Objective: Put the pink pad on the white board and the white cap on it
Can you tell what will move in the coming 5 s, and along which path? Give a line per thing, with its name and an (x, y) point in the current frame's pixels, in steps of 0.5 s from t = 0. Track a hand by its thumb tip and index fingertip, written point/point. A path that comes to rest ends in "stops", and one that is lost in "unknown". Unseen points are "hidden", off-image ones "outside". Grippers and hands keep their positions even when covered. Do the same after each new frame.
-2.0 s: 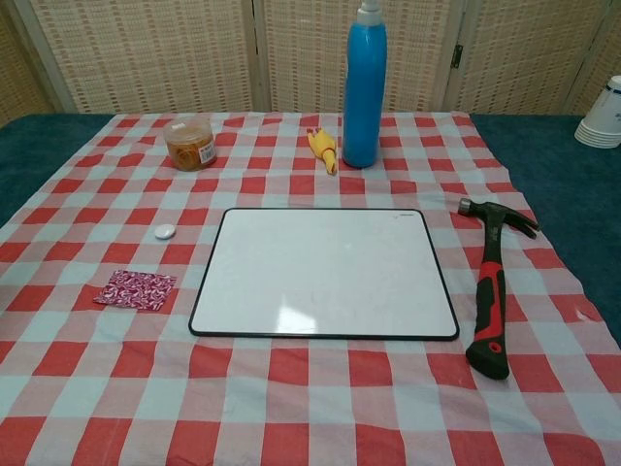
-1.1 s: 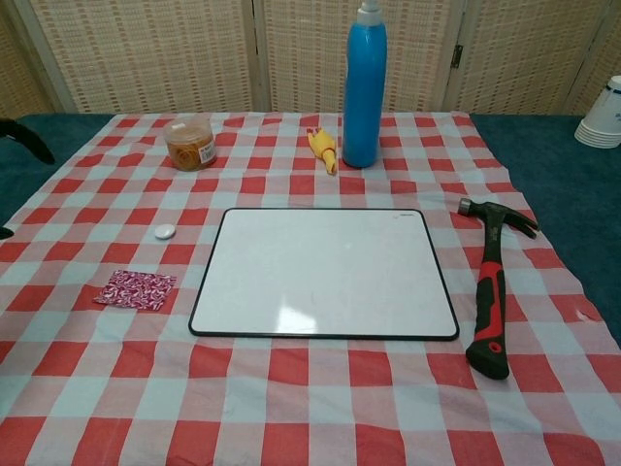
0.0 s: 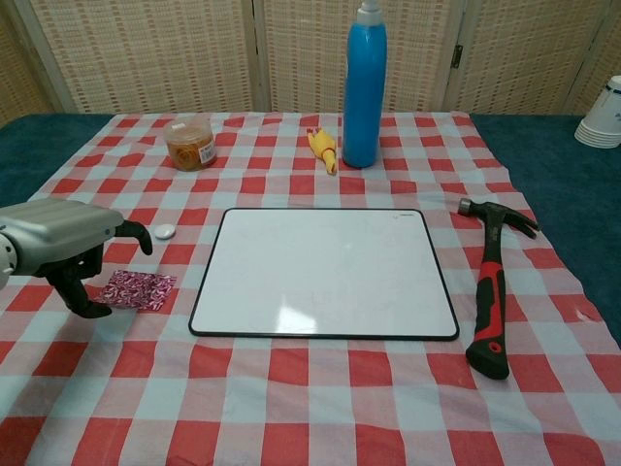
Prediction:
pink patterned pad: (136, 290) (136, 290) (136, 290) (136, 290) (137, 289) (155, 260) (238, 262) (289, 263) (306, 258) (303, 261) (303, 261)
five-fingered robot hand: (110, 312)/(149, 252) (113, 317)/(150, 260) (115, 318)/(151, 264) (120, 317)/(151, 271) (125, 309)/(149, 273) (142, 280)/(166, 243) (226, 280)/(248, 245) (277, 281)/(297, 247) (297, 276)/(315, 241) (271, 256)/(295, 212) (192, 230)/(206, 204)

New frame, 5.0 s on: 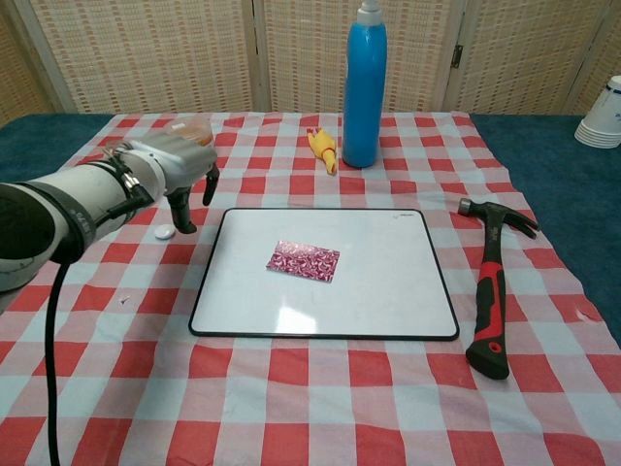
small white cap: (165, 231) (165, 231) (165, 229) (165, 229) (170, 228) (197, 225) (284, 240) (316, 250) (308, 255) stops
five-fingered robot hand: (192, 230)/(206, 204) (169, 231)/(180, 207) (157, 237)/(167, 215) (159, 239)/(168, 218) (164, 239)/(172, 220) (191, 236)/(199, 216) (277, 252)/(287, 230) (308, 263)/(318, 240) (300, 267)/(312, 243) (272, 244)/(285, 216) (169, 199)/(185, 115)

